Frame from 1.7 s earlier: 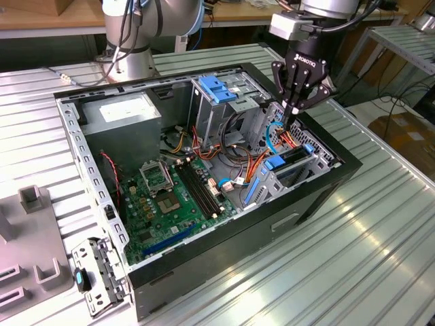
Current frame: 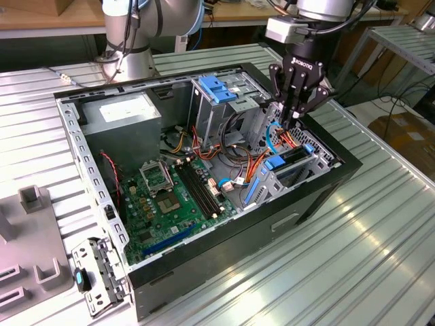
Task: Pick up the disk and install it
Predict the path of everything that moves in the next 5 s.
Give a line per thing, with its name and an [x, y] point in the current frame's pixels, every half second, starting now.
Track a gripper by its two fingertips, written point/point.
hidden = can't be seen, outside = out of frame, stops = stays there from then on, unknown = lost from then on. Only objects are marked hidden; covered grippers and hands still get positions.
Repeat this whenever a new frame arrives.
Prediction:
gripper: [286, 123]/[291, 126] [287, 124]/[290, 126] [290, 128]/[293, 129] [292, 130]/[294, 132] [292, 130]/[294, 132] [292, 131]/[294, 132] [292, 132]/[294, 134] [293, 139]/[295, 142] [292, 141]/[295, 144] stops

